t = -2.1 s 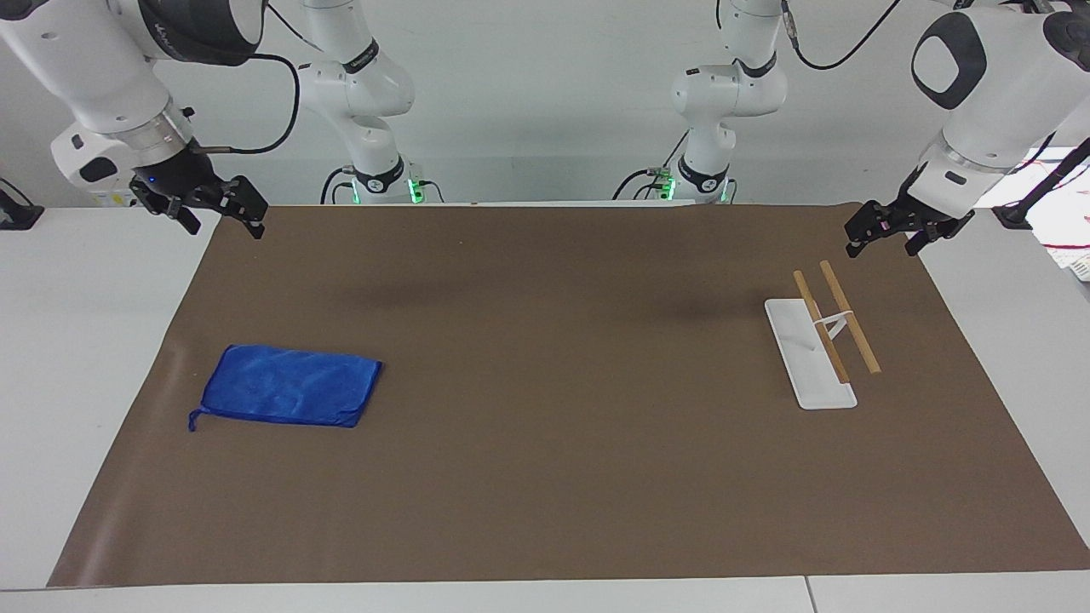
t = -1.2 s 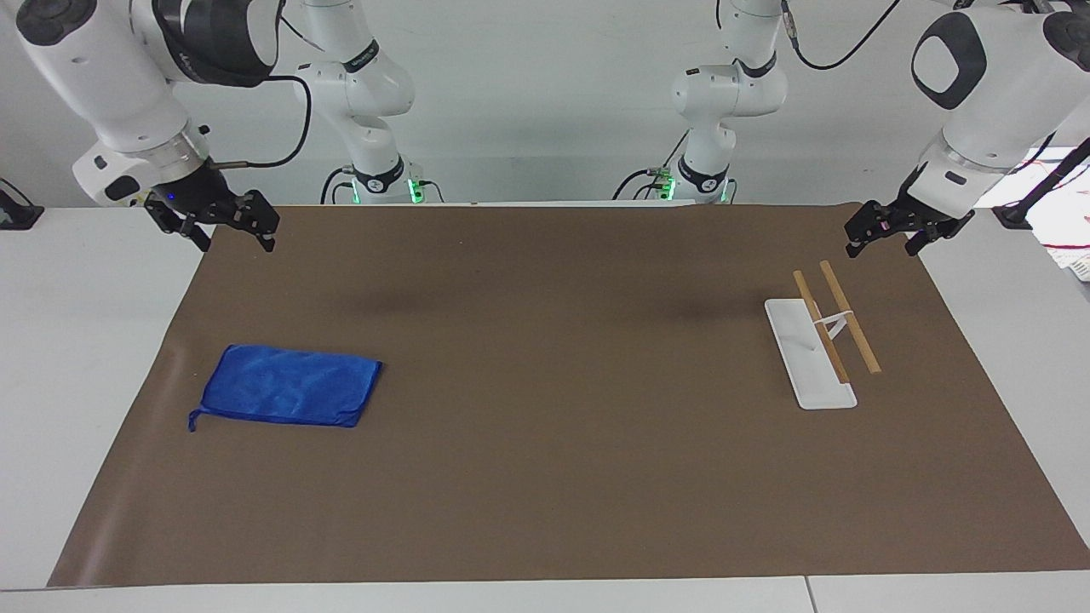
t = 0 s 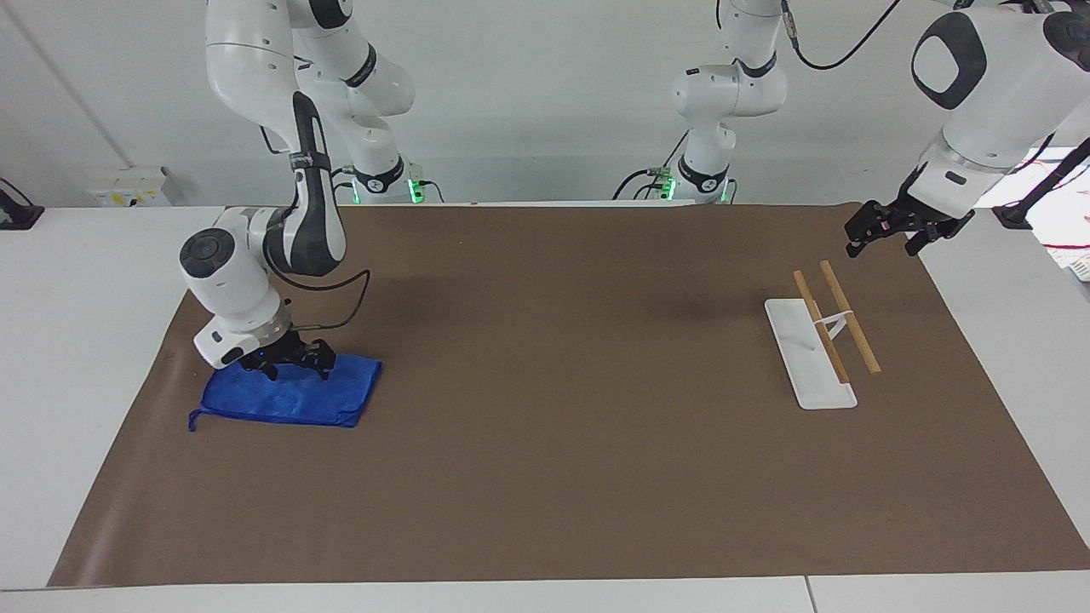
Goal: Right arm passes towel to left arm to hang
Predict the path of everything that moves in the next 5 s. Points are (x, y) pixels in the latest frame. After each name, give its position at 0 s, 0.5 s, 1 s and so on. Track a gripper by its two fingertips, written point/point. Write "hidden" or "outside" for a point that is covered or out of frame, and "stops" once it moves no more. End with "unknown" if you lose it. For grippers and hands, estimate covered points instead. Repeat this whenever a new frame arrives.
blue towel: (290, 387) (290, 387) (293, 391) (319, 386) (403, 361) (530, 324) (642, 292) (666, 281) (663, 281) (678, 304) (730, 332)
robot's left gripper: (855, 253)/(909, 250) (855, 253)/(909, 250) (855, 253)/(909, 250) (855, 253)/(909, 250) (855, 253)/(909, 250) (852, 252)/(906, 250) (770, 270)/(818, 264) (687, 298)/(721, 282) (695, 301)/(698, 298) (699, 300)/(700, 300) (759, 313)/(760, 312)
robot's right gripper: (276, 377)/(324, 376) (278, 387)/(324, 386) (294, 391)/(312, 390) (307, 378)/(310, 378) (384, 346)/(387, 346) (512, 309)/(515, 310) (638, 276)/(640, 277) (657, 267)/(659, 268) (656, 268)/(658, 270) (653, 267)/(660, 273) (562, 290)/(604, 304)

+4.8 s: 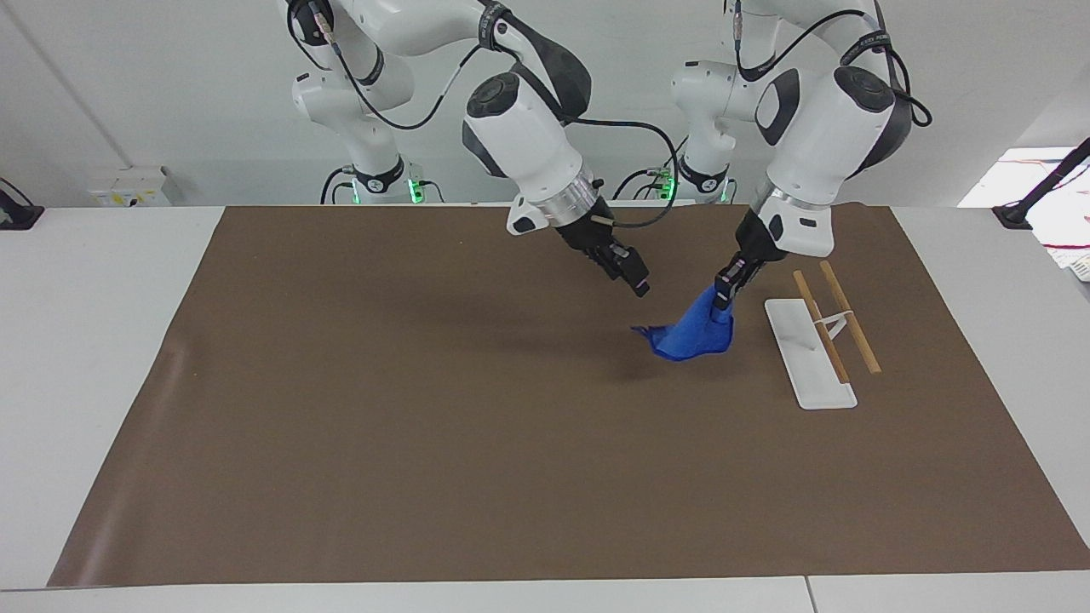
blue towel: (695, 330) (777, 334) (829, 333) (854, 330) (856, 329) (853, 333) (843, 340) (835, 349) stops
robot's left gripper: (719, 305)/(719, 304) (814, 318)/(814, 317) (902, 315)/(902, 315) (925, 307)/(924, 307) (934, 304)/(934, 303) (933, 306)/(930, 302) (951, 312)/(928, 284) (947, 302)/(945, 276) (854, 298)/(894, 286) (850, 270)/(903, 263) (844, 259)/(898, 254)
robot's right gripper: (619, 278)/(643, 292) (468, 319)/(520, 322) (379, 343)/(435, 341) (312, 342)/(369, 342) (243, 265)/(304, 267) (251, 230)/(313, 232) (235, 223)/(295, 227) (227, 222)/(287, 225) (226, 224)/(286, 226) (222, 226)/(282, 229) (239, 226)/(300, 226)

